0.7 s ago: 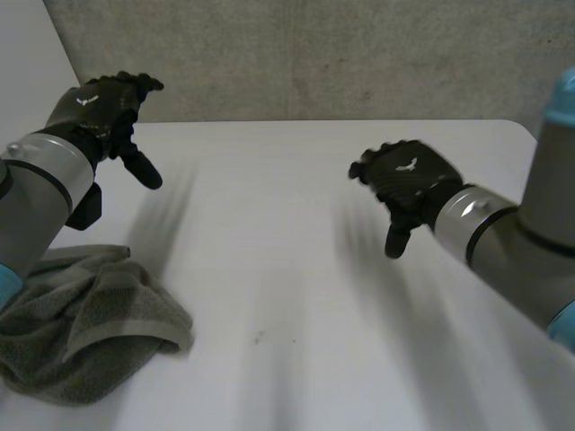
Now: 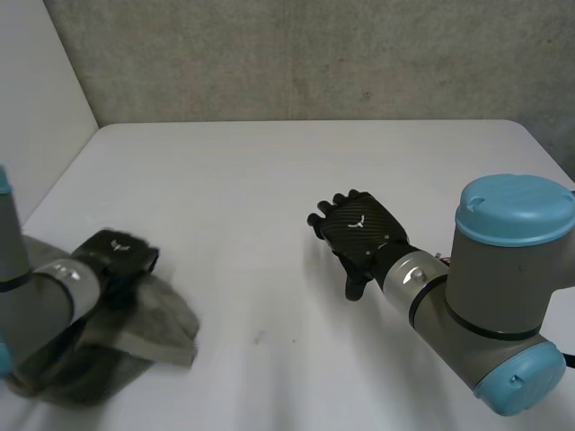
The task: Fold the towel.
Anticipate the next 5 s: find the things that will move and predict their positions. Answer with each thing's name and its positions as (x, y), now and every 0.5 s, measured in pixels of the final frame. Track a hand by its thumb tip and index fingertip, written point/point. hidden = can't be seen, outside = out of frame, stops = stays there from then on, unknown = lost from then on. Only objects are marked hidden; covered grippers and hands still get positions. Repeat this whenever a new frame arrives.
grey towel: (93, 321) (154, 312) (214, 303) (258, 203) (274, 167) (272, 256) (285, 234) (299, 180) (314, 126) (311, 190) (307, 254)
left robot hand: (124, 304)/(156, 255) (155, 298)/(183, 243) (185, 293)/(210, 230) (180, 200)/(199, 148) (172, 199)/(189, 146) (194, 296)/(215, 220) (202, 209)/(222, 136) (196, 128)/(212, 74) (190, 47)/(202, 13) (194, 179)/(214, 120) (199, 311)/(226, 228)
right robot hand: (352, 296)/(311, 221) (332, 302)/(300, 225) (313, 307)/(290, 228) (348, 196)/(331, 140) (396, 158)/(378, 124) (405, 245)/(380, 209) (413, 177)/(389, 141) (429, 109)/(411, 76) (446, 41)/(433, 11) (448, 157)/(430, 126) (451, 272)/(428, 241)

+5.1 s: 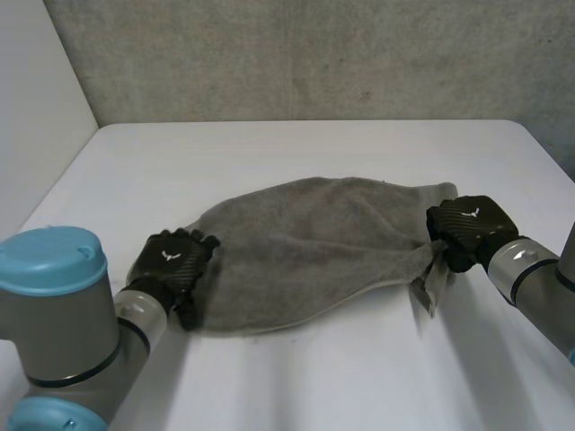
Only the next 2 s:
grey towel: (307, 254) (307, 254) (307, 254) (314, 249) (320, 253)
left robot hand: (190, 325)/(217, 242) (168, 339)/(192, 286) (172, 320)/(190, 280) (167, 290)/(181, 265) (142, 261)/(157, 241)
right robot hand: (456, 267)/(434, 237) (458, 267)/(438, 238) (460, 267)/(440, 238) (465, 266)/(444, 239) (497, 262)/(467, 237)

